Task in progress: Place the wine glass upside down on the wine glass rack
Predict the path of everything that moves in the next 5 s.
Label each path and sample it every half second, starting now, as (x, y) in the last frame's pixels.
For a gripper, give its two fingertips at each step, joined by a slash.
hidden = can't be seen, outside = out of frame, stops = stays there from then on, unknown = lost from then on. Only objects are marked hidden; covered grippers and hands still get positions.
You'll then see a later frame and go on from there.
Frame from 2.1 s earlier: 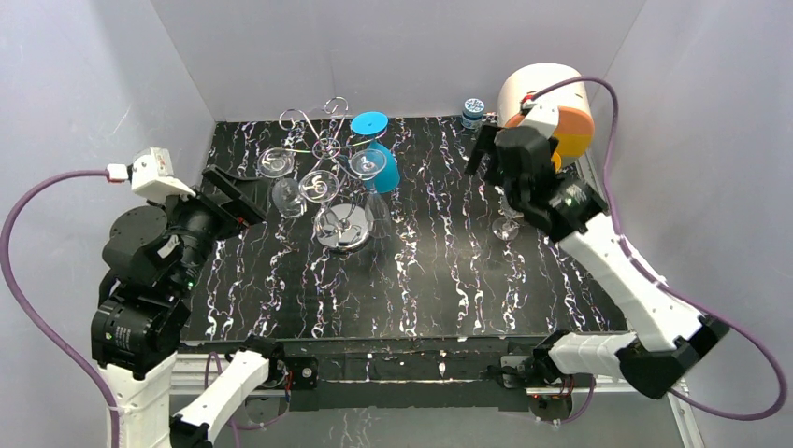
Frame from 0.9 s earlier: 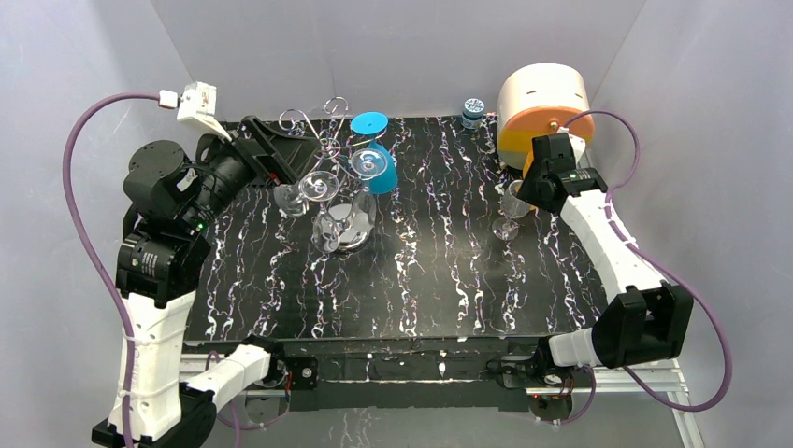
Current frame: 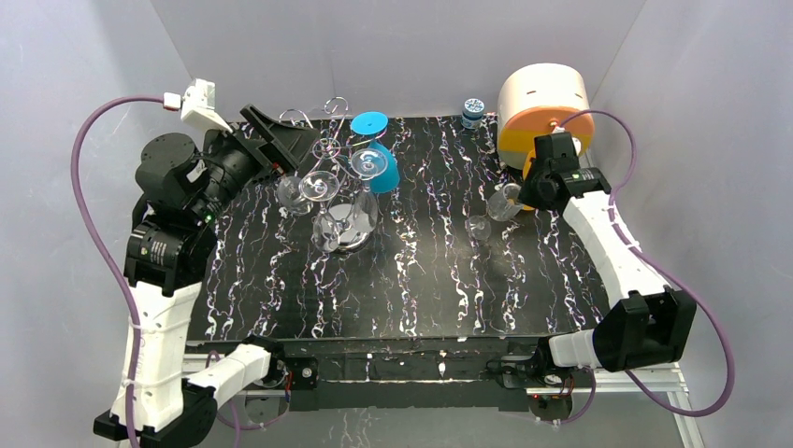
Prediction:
clear wine glass: (497, 208) (485, 137) (460, 100) (442, 75) (408, 76) (389, 80) (383, 78) (382, 79) (382, 81) (379, 81) (369, 76)
robot's left gripper: (293, 143)/(318, 131) (307, 129)/(327, 109) (339, 117)/(352, 93) (396, 122)/(412, 99) (389, 102)/(394, 71) (375, 83)/(372, 68) (367, 75)/(365, 68) (363, 71)/(362, 66) (361, 69)/(361, 65) (359, 64)/(359, 61) (355, 47)/(358, 46)
robot's right gripper: (525, 201)/(525, 201) (524, 137)/(524, 137) (507, 102)/(507, 102) (489, 76)/(489, 76) (453, 72)/(453, 72) (437, 72)/(437, 72) (428, 71)/(428, 71) (428, 76)/(428, 76) (430, 78)/(430, 78) (425, 87)/(433, 81) (446, 106)/(469, 96)

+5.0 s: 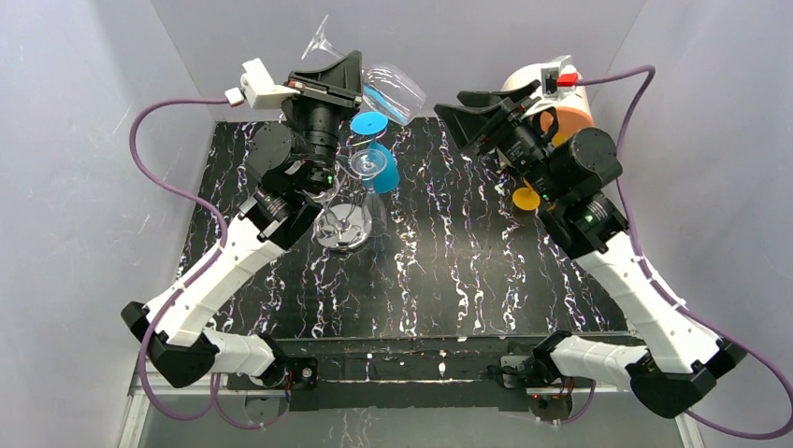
clear wine glass: (370, 78) (354, 53) hidden (211, 110) (236, 121) (257, 137) (278, 146) (288, 151) (293, 151) (297, 149) (300, 148)
robot's left gripper: (355, 54)/(357, 51) (345, 11)/(349, 10) (278, 21)/(281, 20) (205, 88)/(207, 86) (233, 101)/(236, 101) (263, 126)/(265, 128) (285, 135)/(287, 137) (293, 142)/(295, 144) (300, 138)/(301, 140) (307, 137)/(308, 139) (308, 136)/(309, 138)
robot's right gripper: (438, 103)/(459, 92) (463, 109)/(491, 101) (451, 105)/(482, 98) (445, 112)/(476, 105) (439, 116)/(472, 106) (442, 116)/(475, 105) (445, 114)/(478, 103) (444, 114)/(477, 103) (442, 115)/(474, 104) stops

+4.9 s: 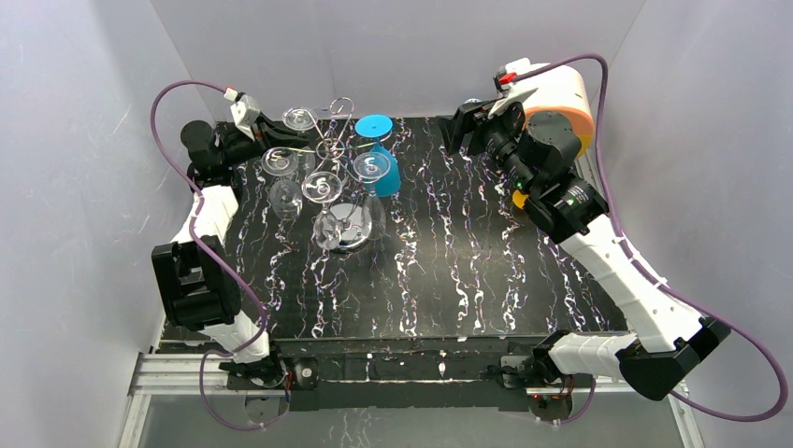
clear wine glass: (300, 149) (301, 146) (303, 147) (300, 144) (296, 140) (293, 138) (289, 143) (286, 147) (283, 153) (283, 159) (283, 162)
robot's left gripper: (309, 138)/(310, 141) (309, 135)/(310, 137) (313, 138)/(314, 140) (313, 133)/(314, 135) (303, 124)/(305, 126) (295, 125)/(297, 127) (290, 130)/(292, 132) (286, 134)/(289, 135) (285, 132)/(288, 133) (285, 141)/(288, 142) (276, 143)/(290, 149)

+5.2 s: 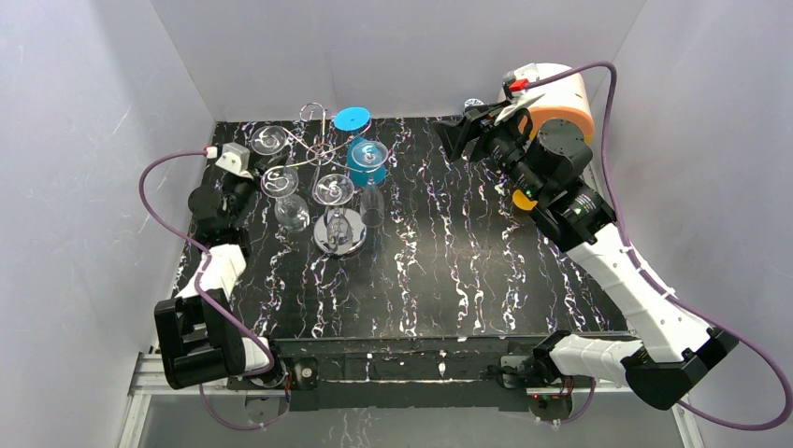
orange wine glass: (537, 177) (537, 177) (537, 177) (537, 177) (537, 177) (537, 177) (537, 177) (537, 177) (524, 165) (506, 120) (464, 66)
robot's left gripper: (271, 147)/(287, 154) (273, 142)/(285, 151) (260, 152)/(273, 162) (220, 156)/(241, 162) (161, 130)/(202, 115) (177, 108)/(207, 85) (186, 85)/(213, 61) (207, 78)/(234, 54) (282, 69)/(307, 51) (334, 58)/(349, 42) (355, 56)/(362, 33)
robot's right gripper: (435, 121)/(465, 108) (435, 121)/(465, 108) (432, 121)/(463, 108) (431, 123)/(464, 116) (479, 129)/(513, 138) (512, 145)/(541, 155) (521, 159)/(540, 164) (525, 167)/(525, 167) (506, 155)/(506, 155) (497, 91)/(497, 91) (473, 40)/(473, 40)

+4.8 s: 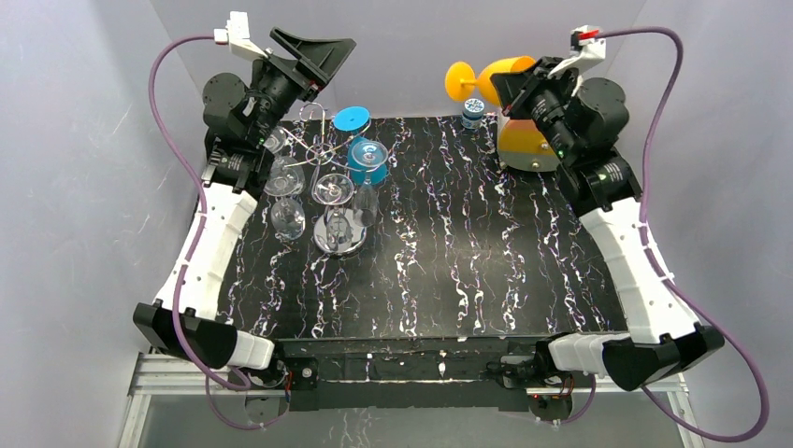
orange wine glass: (494, 82) (433, 49) (389, 31) (367, 30) (359, 31) (351, 36) (338, 51) (345, 67) (352, 78) (353, 84) (355, 87)
robot's left gripper: (339, 57)/(352, 40) (360, 55)/(365, 31) (345, 45)/(347, 19) (343, 22)/(344, 8) outside outside (323, 12)/(325, 13) (354, 38)/(357, 40) (364, 55)/(367, 58) (366, 60)/(369, 63) (365, 69)/(367, 72)
robot's right gripper: (495, 75)/(495, 75) (448, 39)/(448, 39) (387, 47)/(387, 47) (372, 54)/(372, 54) (362, 69)/(363, 68) (372, 95)/(405, 67) (388, 104)/(423, 76) (363, 66)/(387, 61) (371, 52)/(381, 61) (379, 48)/(383, 54) (373, 54)/(373, 54)

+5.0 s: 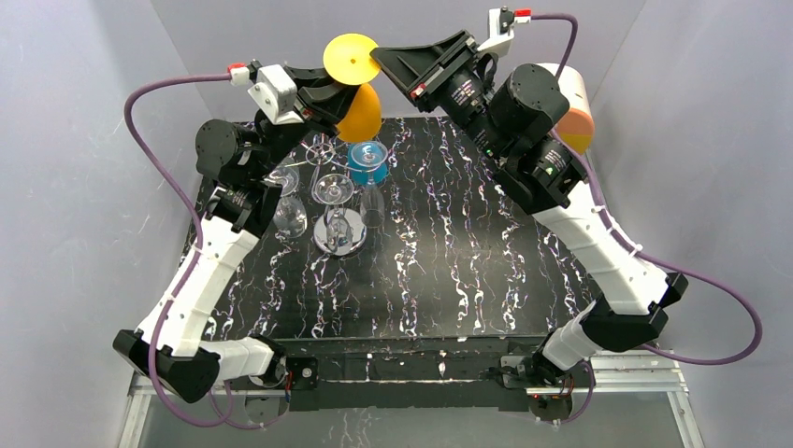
orange wine glass: (354, 89) (366, 64) (375, 49) (374, 52) (362, 53) (339, 45) (298, 64) (282, 93) (287, 116) (292, 126) (303, 127)
robot's left gripper: (367, 65)/(369, 68) (340, 62)/(366, 85) (328, 48)/(340, 50) (358, 44)/(360, 41) (354, 42)/(354, 41) (345, 20)/(346, 20) (277, 50)/(277, 50) (276, 72)/(276, 71) (283, 90)/(283, 89) (287, 98)/(287, 98) (291, 102)/(291, 101)
robot's right gripper: (375, 51)/(376, 52) (379, 48)/(379, 48) (397, 28)/(397, 28) (389, 37)/(389, 37) (385, 45)/(396, 48) (416, 54)/(438, 58) (434, 66)/(458, 68) (434, 79)/(460, 83) (442, 77)/(468, 82) stops

